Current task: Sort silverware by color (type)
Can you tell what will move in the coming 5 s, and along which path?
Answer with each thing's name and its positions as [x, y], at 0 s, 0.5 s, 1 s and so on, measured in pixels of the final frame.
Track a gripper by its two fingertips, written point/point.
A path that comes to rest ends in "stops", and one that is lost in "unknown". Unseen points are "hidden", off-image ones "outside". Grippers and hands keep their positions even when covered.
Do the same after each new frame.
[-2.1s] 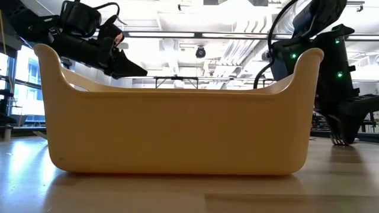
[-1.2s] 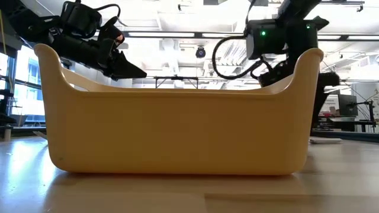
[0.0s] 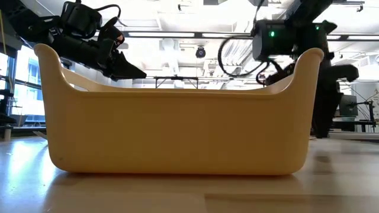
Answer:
white-handled fork: [343, 135] [343, 144] [343, 144] [345, 144] [347, 145] [348, 146] [348, 146] [345, 145] [342, 145] [341, 145] [336, 143]
robot's right gripper: [322, 138]/[322, 138] [332, 94]/[332, 94] [342, 132]/[331, 130] [339, 145]/[324, 143] [334, 138]/[318, 138] [315, 134]/[303, 138] [308, 153]/[297, 151] [307, 150]/[306, 150] [302, 108]/[302, 108] [298, 123]/[296, 125] [279, 152]/[279, 151]

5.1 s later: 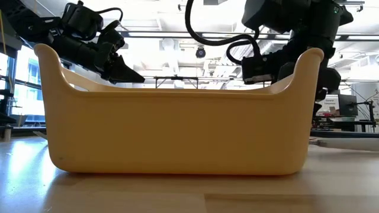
orange plastic bin: [179, 125] [179, 125] [179, 125] [179, 125] [179, 125] [179, 125] [179, 125] [179, 125] [179, 125] [182, 125] [186, 125]
white-handled fork: [335, 143] [313, 133] [299, 145] [299, 145] [300, 146] [313, 139] [331, 112] [329, 71] [286, 41] hidden hidden
robot's right gripper: [278, 151]/[278, 151] [272, 110]/[272, 110] [287, 72]/[286, 72] [277, 140]/[271, 135] [263, 152]/[260, 151] [286, 150]/[285, 150] [303, 125]/[303, 125] [315, 90]/[315, 90] outside [174, 46]/[174, 46] [175, 121]/[175, 121]

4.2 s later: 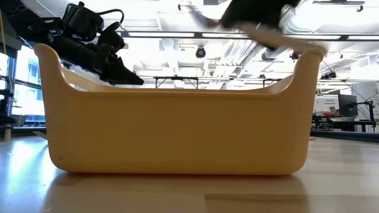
orange plastic bin: [179, 125] [184, 125] [188, 125] stops
robot's right gripper: [223, 23]/[223, 23] [166, 82]/[166, 82] [169, 109]/[169, 112] [226, 49]/[226, 50] [243, 89]/[243, 89] [273, 115]/[274, 115] [276, 133]/[280, 131] [277, 141]/[280, 140] [276, 141]/[276, 141] [268, 106]/[268, 106] [220, 57]/[220, 57]

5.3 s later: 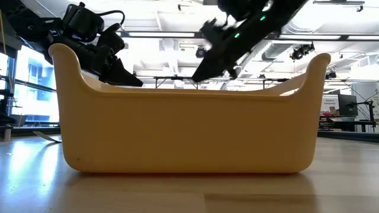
robot's left gripper: [143, 84]/[143, 84] [143, 84]/[143, 84] [143, 85]/[143, 85] [141, 89]/[141, 89] [129, 99]/[129, 99] [87, 109]/[88, 108] [63, 123]/[61, 120] outside outside outside outside
robot's right gripper: [192, 80]/[192, 80] [179, 119]/[179, 119] [177, 114]/[179, 115] [206, 64]/[206, 64] [234, 47]/[234, 47] [238, 39]/[238, 39] [238, 41]/[238, 41] stops

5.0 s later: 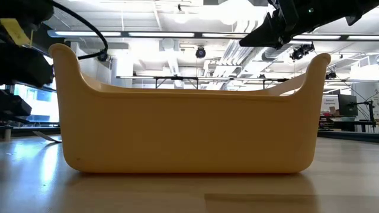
fork with reddish-brown handle: hidden hidden [52, 72] [144, 60] hidden hidden hidden hidden hidden hidden hidden
robot's left gripper: outside outside outside [124, 39]/[124, 39] [163, 83]/[163, 83] [161, 100]/[162, 100] [134, 89]/[134, 89] [85, 116]/[85, 116] [83, 144]/[83, 145] [86, 135]/[86, 135] [107, 131]/[104, 130]

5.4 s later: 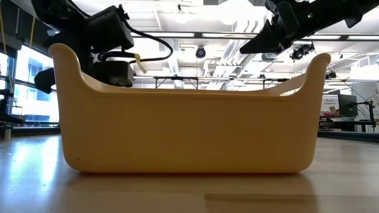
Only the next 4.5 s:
white-handled fork: hidden [60, 140] [60, 140] [66, 140] [71, 140] [65, 128] [98, 74] [153, 41] [186, 75] hidden
robot's left gripper: [101, 145]/[100, 145] [53, 142]/[53, 142] [61, 126]/[61, 126] [67, 139]/[66, 140] [72, 142]/[71, 143] [58, 136]/[58, 136] [78, 85]/[78, 85] [141, 35]/[141, 35] [168, 80]/[168, 80] [173, 106]/[172, 104]

